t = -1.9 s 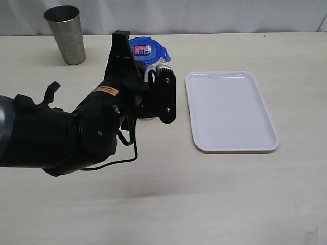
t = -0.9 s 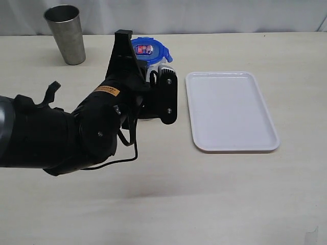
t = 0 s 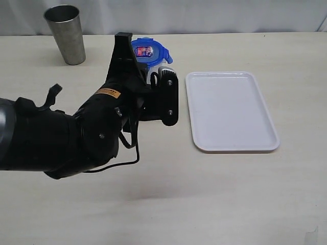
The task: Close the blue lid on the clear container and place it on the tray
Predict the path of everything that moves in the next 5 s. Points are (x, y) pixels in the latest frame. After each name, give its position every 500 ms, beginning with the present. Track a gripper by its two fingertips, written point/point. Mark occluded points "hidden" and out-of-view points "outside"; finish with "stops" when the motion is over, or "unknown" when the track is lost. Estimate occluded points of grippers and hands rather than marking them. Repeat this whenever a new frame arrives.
robot's left gripper: (143, 67)/(143, 68) (143, 66)/(143, 68) (137, 51)/(139, 72) (119, 49)/(126, 80) (69, 49)/(84, 70) (67, 32)/(67, 32) outside (104, 26)/(104, 26) (107, 46)/(107, 46) stops

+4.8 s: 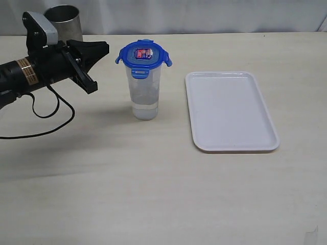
robot's left gripper: (109, 48)/(109, 48) (109, 48)/(109, 48) (110, 77)/(110, 77) (112, 75)/(112, 75) (114, 71)/(114, 71) (114, 70)/(114, 70) (114, 68)/(114, 68) (113, 65)/(113, 65) (113, 65)/(113, 65) (103, 60)/(115, 73) (115, 68)/(135, 97)
robot's right gripper: outside outside (246, 20)/(248, 20) (152, 29)/(154, 28) (146, 49)/(148, 48) (145, 54)/(147, 53) (148, 52)/(149, 52) (131, 46)/(133, 45) (130, 52)/(132, 51) stops

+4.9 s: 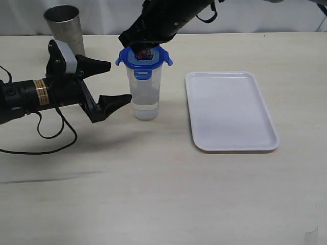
blue lid: (144, 58) (144, 59) (145, 59) (147, 61) (147, 61) (150, 63) (150, 63) (149, 63) (148, 61) (147, 59) (146, 58)
robot's left gripper: (112, 68)/(131, 97) (129, 76)/(146, 104) (146, 77)/(162, 107) (152, 76)/(170, 106) (151, 73)/(170, 102) (154, 78)/(168, 99) (154, 78)/(168, 99) (154, 79)/(168, 101) (154, 79)/(168, 100) stops
robot's right gripper: (130, 52)/(132, 51) (130, 52)/(132, 51) (130, 52)/(132, 51) (130, 52)/(132, 51) (130, 51)/(132, 51) (131, 48)/(132, 47) (137, 36)/(150, 22) (133, 67)/(142, 48) (135, 86)/(142, 68) (141, 88)/(143, 70) (142, 89)/(141, 71)

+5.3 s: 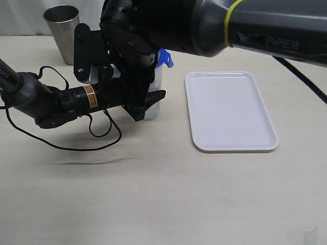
blue lid: (145, 57) (144, 57) (144, 67) (146, 76) (146, 79) (146, 79) (145, 79) (145, 80) (141, 80) stops
clear plastic container: (147, 87) (146, 87) (145, 97) (147, 107) (147, 109) (147, 109) (146, 109) (146, 109) (144, 110) stops
robot's left gripper: (152, 76)/(167, 96) (151, 76)/(166, 96) (152, 83)/(163, 106) (158, 95)/(164, 120) (158, 95)/(164, 121) (158, 96)/(164, 121) (158, 96)/(164, 121) (158, 96)/(164, 121) (157, 95)/(162, 121) (154, 96)/(159, 121) (154, 96)/(159, 121)
robot's right gripper: (141, 90)/(140, 71) (139, 91)/(137, 71) (124, 82)/(134, 55) (146, 56)/(167, 43) (144, 73)/(159, 61) (140, 80)/(156, 67) (142, 82)/(154, 75) (139, 87)/(152, 80) (134, 88)/(147, 82) (131, 88)/(144, 83) (134, 85)/(152, 76)

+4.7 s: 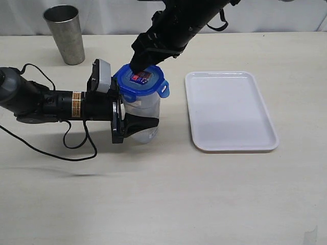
blue lid: (141, 81) (140, 79) (140, 78) (140, 78) (139, 78) (137, 79) (135, 80) (136, 80) (135, 80) (136, 76) (136, 76)
clear plastic container: (142, 110) (141, 109) (141, 108) (141, 108) (141, 108) (139, 108) (138, 109) (137, 109) (137, 109) (137, 106) (137, 105)
robot's left gripper: (154, 96)/(159, 121) (153, 96)/(159, 121) (152, 94)/(159, 119) (152, 94)/(159, 119) (152, 94)/(158, 119) (151, 95)/(157, 119) (151, 95)/(156, 120) (150, 96)/(155, 121) (150, 97)/(155, 121) (148, 93)/(155, 117) (148, 92)/(154, 117)
robot's right gripper: (132, 86)/(148, 79) (136, 78)/(152, 68) (142, 71)/(156, 57) (136, 78)/(148, 64) (136, 89)/(149, 78) (133, 90)/(145, 83) (128, 90)/(141, 85) (128, 89)/(141, 86) (128, 87)/(143, 83) (143, 56)/(158, 44) (159, 75)/(155, 46)

